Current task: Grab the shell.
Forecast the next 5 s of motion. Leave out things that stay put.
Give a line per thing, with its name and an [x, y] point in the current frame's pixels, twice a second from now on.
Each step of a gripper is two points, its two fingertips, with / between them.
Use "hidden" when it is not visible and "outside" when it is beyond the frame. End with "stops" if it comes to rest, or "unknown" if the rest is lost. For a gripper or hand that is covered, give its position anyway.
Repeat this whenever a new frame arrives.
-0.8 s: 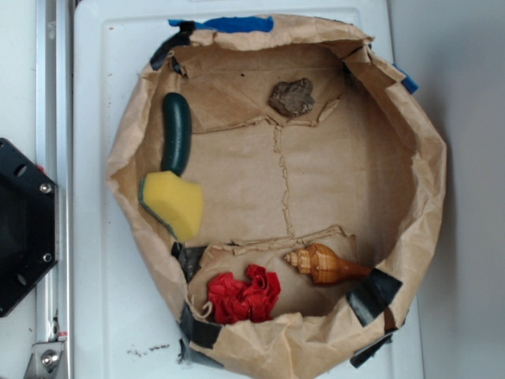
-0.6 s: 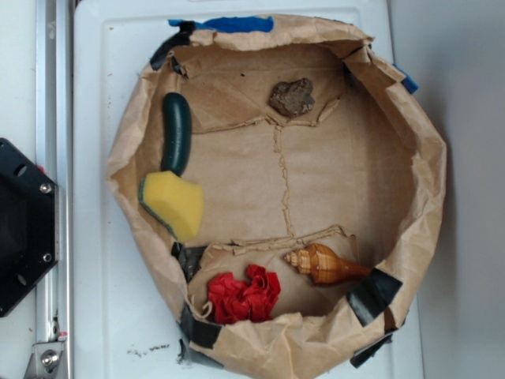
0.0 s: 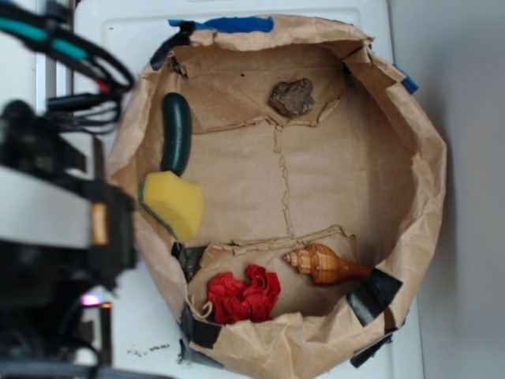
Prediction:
orange-brown spiral shell: [327, 265] [327, 265] [327, 265] [327, 265] [327, 265] [328, 266] [330, 267] hidden hidden hidden [303, 178]
black robot gripper: [36, 186]/[32, 280] [206, 153]/[201, 258] [249, 146]/[241, 247] [291, 139]/[280, 235] [299, 156]/[288, 243] [298, 176]/[288, 254] [303, 192]/[294, 264] [321, 218]/[312, 283] [331, 234]/[323, 283] [320, 195]/[311, 236] [309, 154]/[300, 199]

